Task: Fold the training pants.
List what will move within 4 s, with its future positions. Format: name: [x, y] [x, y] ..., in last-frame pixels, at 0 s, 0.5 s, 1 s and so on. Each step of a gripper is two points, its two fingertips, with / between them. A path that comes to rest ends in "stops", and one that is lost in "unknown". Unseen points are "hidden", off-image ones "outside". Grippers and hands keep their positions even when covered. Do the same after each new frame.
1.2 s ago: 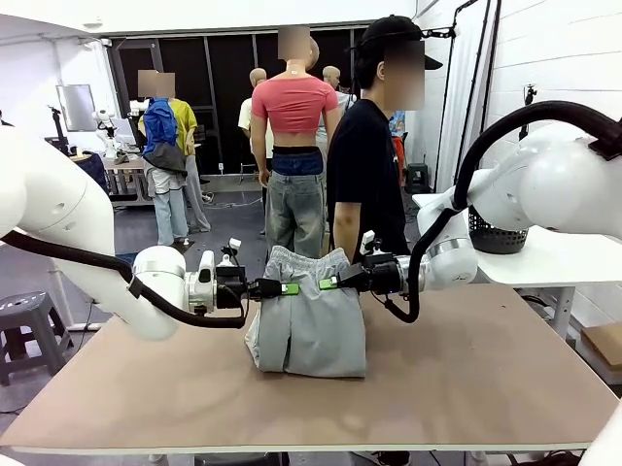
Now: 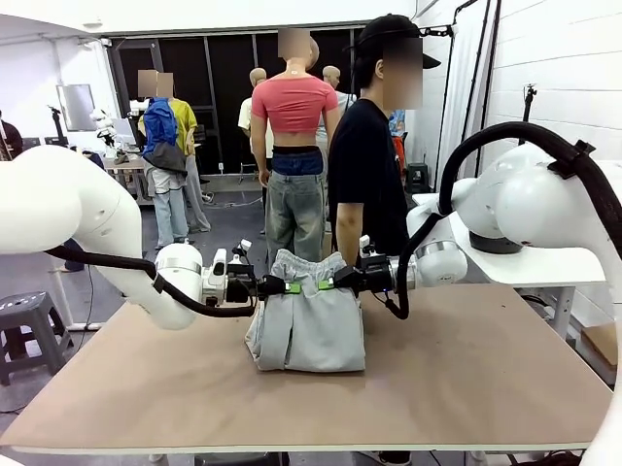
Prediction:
light grey training pants: [308, 317] [307, 321] [307, 325] stops
robot's left gripper: [301, 289]/[300, 290] [298, 299]/[297, 300] [299, 307]/[298, 308] [298, 310]/[297, 312] [285, 309]/[280, 316] [269, 290]/[258, 306] [258, 270]/[245, 287] stops
robot's right gripper: [318, 289]/[317, 287] [317, 299]/[316, 297] [318, 303]/[317, 301] [318, 308]/[317, 305] [337, 313]/[333, 301] [357, 308]/[346, 285] [370, 294]/[356, 272] stops

